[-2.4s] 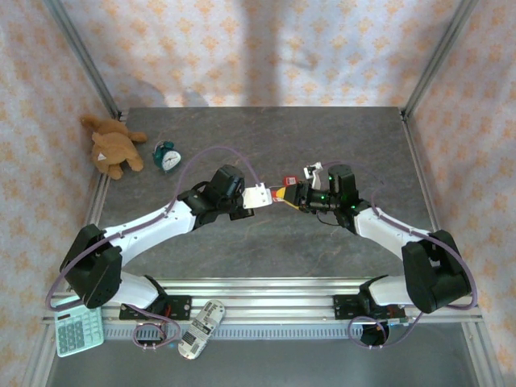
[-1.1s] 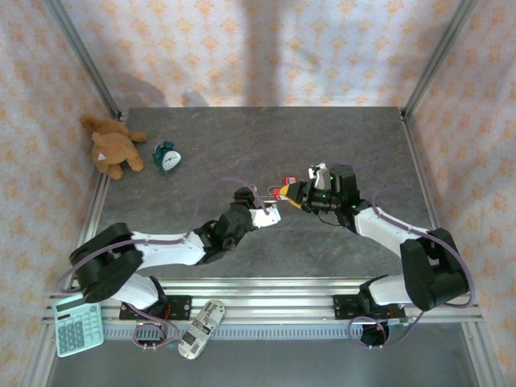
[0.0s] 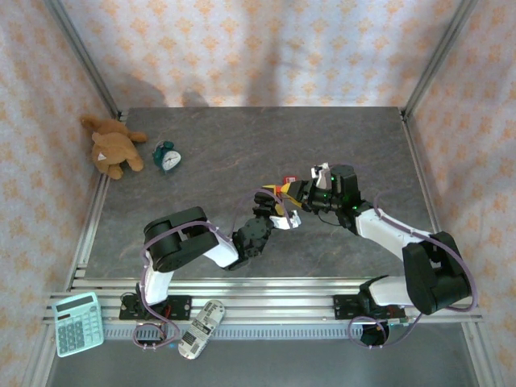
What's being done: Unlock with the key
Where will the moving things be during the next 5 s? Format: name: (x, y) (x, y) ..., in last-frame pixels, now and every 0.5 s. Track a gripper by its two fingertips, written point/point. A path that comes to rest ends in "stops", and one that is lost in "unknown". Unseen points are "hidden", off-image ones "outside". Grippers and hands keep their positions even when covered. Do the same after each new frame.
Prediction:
red padlock with key: (274, 191) (275, 191) (275, 192) (276, 192) (277, 194) (277, 198) (275, 203) (274, 208) hidden hidden hidden
robot's left gripper: (274, 187)/(280, 199) (275, 187)/(280, 199) (278, 187)/(281, 194) (278, 187)/(281, 193) (281, 189)/(283, 195) (274, 192)/(276, 198) (271, 197)/(272, 204) (270, 201)/(272, 208) (275, 205)/(276, 215) (271, 215)/(271, 225) (273, 210)/(273, 219)
robot's right gripper: (284, 191)/(288, 195) (283, 192)/(287, 196) (282, 194)/(286, 199) (282, 193)/(287, 199) (286, 194)/(295, 202) (293, 186)/(301, 195) (301, 180)/(311, 189) (306, 178)/(317, 187) (307, 180)/(318, 188) (309, 181)/(320, 190) (311, 183)/(322, 191)

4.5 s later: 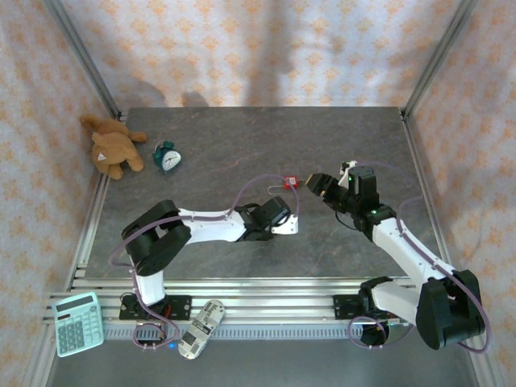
robot's left gripper: (271, 215)/(271, 225) (273, 210)/(273, 219) (273, 210)/(273, 219) (273, 206)/(273, 220) (271, 187)/(275, 214) (250, 162)/(270, 187) (193, 174)/(224, 188) (143, 190)/(173, 188) (154, 182)/(183, 180) stops
robot's right gripper: (309, 181)/(320, 190) (311, 183)/(322, 191) (311, 183)/(323, 192) (311, 184)/(323, 193) (312, 186)/(324, 195) (314, 167)/(335, 179) (330, 151)/(356, 162) (329, 168)/(358, 171) (339, 175)/(369, 177) (349, 178)/(377, 184) (349, 175)/(376, 181)

